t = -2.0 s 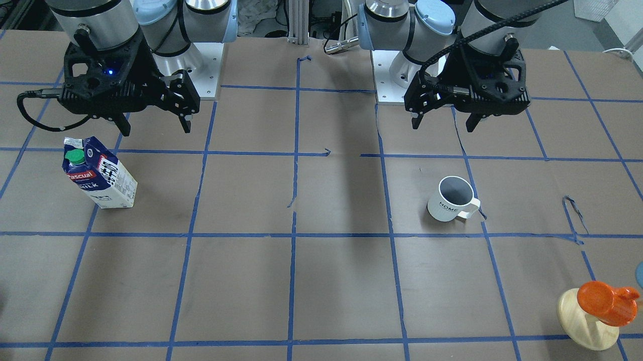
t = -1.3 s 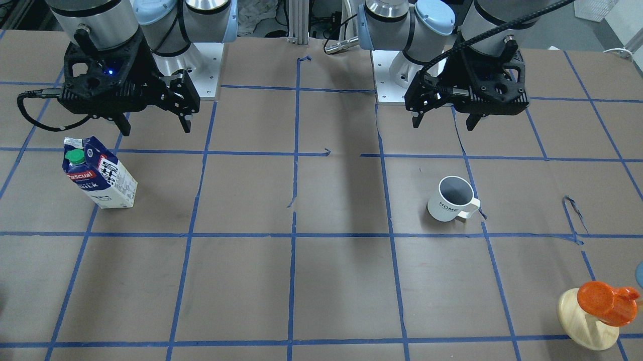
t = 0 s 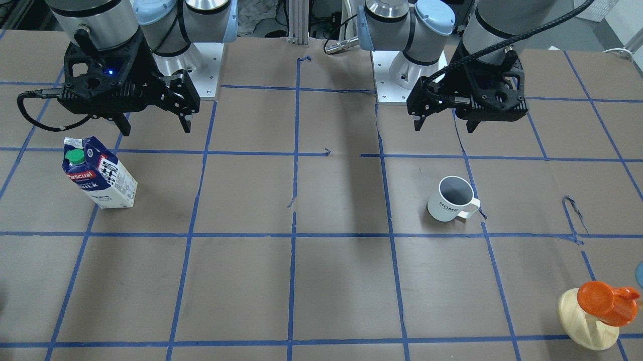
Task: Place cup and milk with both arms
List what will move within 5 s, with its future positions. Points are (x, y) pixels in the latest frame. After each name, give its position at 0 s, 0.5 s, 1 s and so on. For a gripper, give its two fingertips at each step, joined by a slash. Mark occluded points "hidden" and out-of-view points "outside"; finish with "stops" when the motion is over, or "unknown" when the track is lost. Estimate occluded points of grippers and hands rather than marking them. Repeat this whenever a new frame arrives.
robot's left gripper: (466, 129)/(418, 128) (466, 130)/(419, 128) (466, 131)/(419, 130) (489, 136)/(443, 138) (511, 150)/(472, 158) (505, 160)/(474, 171) (498, 165)/(470, 179) (492, 180)/(466, 193) (483, 181)/(458, 196) (472, 183)/(454, 194) (463, 188)/(459, 191)

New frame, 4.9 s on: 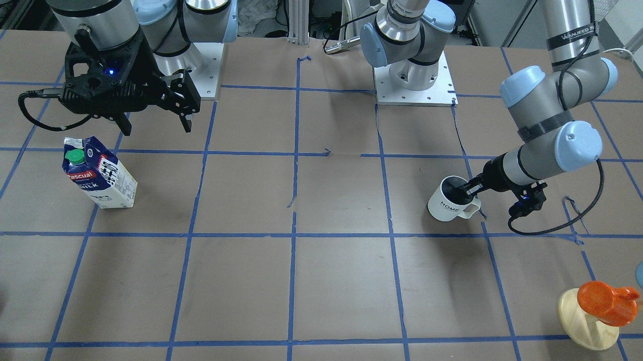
white mug: (452, 200) (428, 213) (403, 227) (355, 239) (326, 246) (311, 250) (298, 254) stops
robot's left gripper: (464, 187)/(458, 191) (461, 195)/(460, 196) (423, 212)/(422, 214) (359, 223)/(358, 224) (319, 232)/(318, 233) (307, 233)/(303, 238) (312, 223)/(297, 245) (347, 221)/(316, 246) (416, 216)/(372, 227) (450, 195)/(405, 201) (467, 178)/(424, 185)
robot's right gripper: (187, 129)/(132, 131) (186, 129)/(132, 131) (187, 129)/(132, 132) (187, 130)/(133, 132) (187, 130)/(133, 132) (187, 130)/(132, 132) (189, 131)/(135, 134) (157, 143)/(106, 146) (100, 155)/(53, 158) (100, 156)/(58, 161) (98, 158)/(69, 162)

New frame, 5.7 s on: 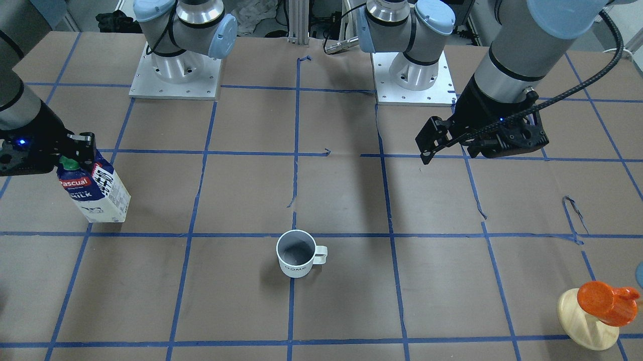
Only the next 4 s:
blue and white milk carton: (94, 188) (151, 229) (199, 244) (245, 255) (251, 255) stops
robot's left gripper: (468, 154)/(426, 161) (476, 147)/(433, 154) (473, 148)/(430, 155) (472, 148)/(430, 156) (472, 148)/(430, 156) (473, 147)/(430, 155) (474, 143)/(430, 151) (476, 138)/(431, 142) (476, 138)/(430, 140)
robot's right gripper: (91, 167)/(73, 169) (149, 204)/(129, 206) (219, 239)/(200, 241) (249, 236)/(231, 237) (258, 234)/(235, 235) (258, 214)/(210, 217) (224, 141)/(171, 143) (178, 125)/(123, 123) (173, 130)/(117, 129)

